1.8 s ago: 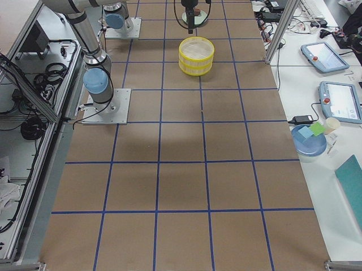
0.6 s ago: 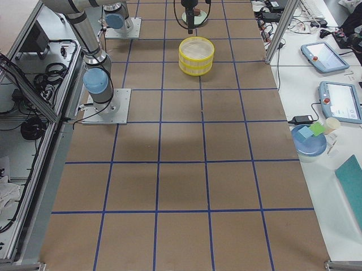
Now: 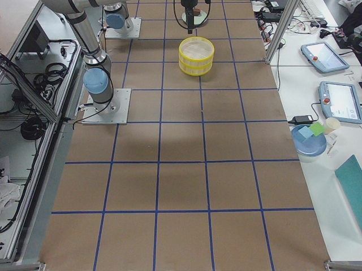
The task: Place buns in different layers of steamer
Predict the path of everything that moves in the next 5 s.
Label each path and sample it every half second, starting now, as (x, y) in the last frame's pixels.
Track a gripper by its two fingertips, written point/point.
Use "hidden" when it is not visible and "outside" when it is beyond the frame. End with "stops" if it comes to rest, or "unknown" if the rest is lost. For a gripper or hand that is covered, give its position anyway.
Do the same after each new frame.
yellow steamer layer: (196, 52) (196, 52) (196, 52) (196, 52) (196, 52) (196, 53) (195, 48) (192, 41) (188, 35) (184, 36) (181, 36)
robot's left gripper: outside outside outside (191, 3)/(193, 9) (190, 9)/(192, 15) (190, 12)/(192, 18) (190, 16)/(190, 18) (195, 10)/(195, 10) (204, 4)/(204, 5) (207, 16)/(207, 17) (204, 32)/(205, 32)
robot's right gripper: (189, 24)/(190, 34) (189, 24)/(190, 34) (195, 27)/(196, 38) (200, 48)/(202, 58) (197, 59)/(198, 68) (197, 63)/(197, 66) (197, 61)/(197, 62) (195, 49)/(195, 49) (188, 47)/(189, 48) (185, 48)/(186, 49) (184, 49)/(184, 50)

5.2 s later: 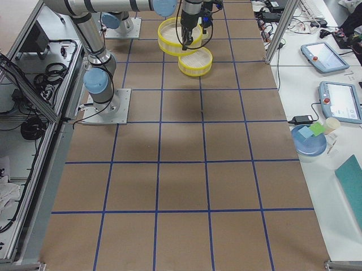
yellow steamer layer: (180, 37) (180, 38) (182, 39) (188, 40) (193, 42) (197, 47) (197, 49) (197, 51) stops
robot's left gripper: (204, 36)/(204, 36) (201, 44)/(201, 45) (199, 42)/(200, 45) (204, 28)/(206, 34) (205, 8)/(207, 15) outside/(200, 3) outside/(195, 6) (196, 4)/(195, 11) (198, 6)/(196, 13) (198, 9)/(197, 15) (197, 12)/(197, 14)
robot's right gripper: (184, 49)/(184, 50) (184, 50)/(184, 51) (184, 51)/(184, 52) (189, 52)/(190, 53) (199, 52)/(199, 53) (199, 58)/(199, 59) (200, 60)/(200, 61) (200, 61)/(200, 62) stops

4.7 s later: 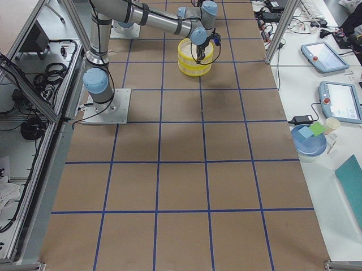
brown bun: hidden hidden hidden hidden hidden hidden hidden (201, 32) (205, 43) (206, 48) (205, 48)
robot's left gripper: (197, 10)/(196, 15) (198, 10)/(198, 11) (203, 7)/(203, 9) (206, 8)/(206, 9) (207, 8)/(207, 9) (207, 11)/(207, 11) (205, 18)/(205, 19) (202, 31)/(203, 32) (202, 36)/(203, 38) (201, 28)/(204, 31) (206, 7)/(207, 12)
robot's right gripper: (198, 63)/(199, 64) (199, 63)/(199, 64) (200, 62)/(200, 63) (200, 62)/(200, 63) (199, 63)/(200, 64) (199, 62)/(200, 65) (200, 40)/(202, 49) (193, 22)/(195, 31) stops

